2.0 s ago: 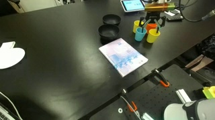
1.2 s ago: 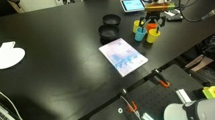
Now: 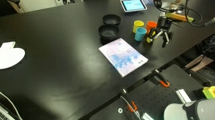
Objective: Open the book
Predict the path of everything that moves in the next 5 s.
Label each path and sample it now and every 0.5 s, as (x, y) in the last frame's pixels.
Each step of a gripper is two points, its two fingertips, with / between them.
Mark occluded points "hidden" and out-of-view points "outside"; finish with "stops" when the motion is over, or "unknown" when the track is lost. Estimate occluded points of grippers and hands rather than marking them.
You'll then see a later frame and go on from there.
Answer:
pale purple book: (123, 57) (123, 57) (123, 57) (123, 57) (122, 57) (120, 57) (119, 57) stops
gripper: (163, 47)/(152, 46) (150, 53)/(141, 49) (143, 51)/(136, 47) (142, 54)/(136, 51) (141, 55)/(135, 51) (138, 55)/(133, 52) (136, 54)/(134, 53) (135, 53)/(134, 53) (135, 54)/(133, 53) (136, 53)/(134, 52) (137, 52)/(136, 51)

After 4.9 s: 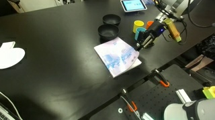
pale purple book: (117, 57) (117, 57) (117, 57) (118, 57) (117, 56) (117, 55) (117, 55) (116, 54) (115, 54) (110, 56) (106, 62)
gripper: (137, 52)/(136, 51) (139, 56)/(134, 52) (140, 60)/(133, 52) (133, 62)/(127, 55) (128, 59)/(125, 56) (128, 55)/(126, 55) (126, 55)/(125, 55) (121, 52)/(120, 53) (111, 54)/(109, 54) (102, 62)/(100, 63) (102, 74)/(101, 75)

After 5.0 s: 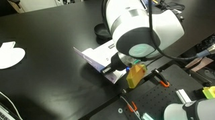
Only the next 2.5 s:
pale purple book: (106, 62) (107, 66) (107, 68) (107, 68) (110, 64) (113, 61)
gripper: (102, 74)/(101, 75) (105, 82)/(103, 83) (110, 84)/(103, 90) (115, 85)/(103, 93) (116, 81)/(103, 87) (120, 68)/(106, 73)

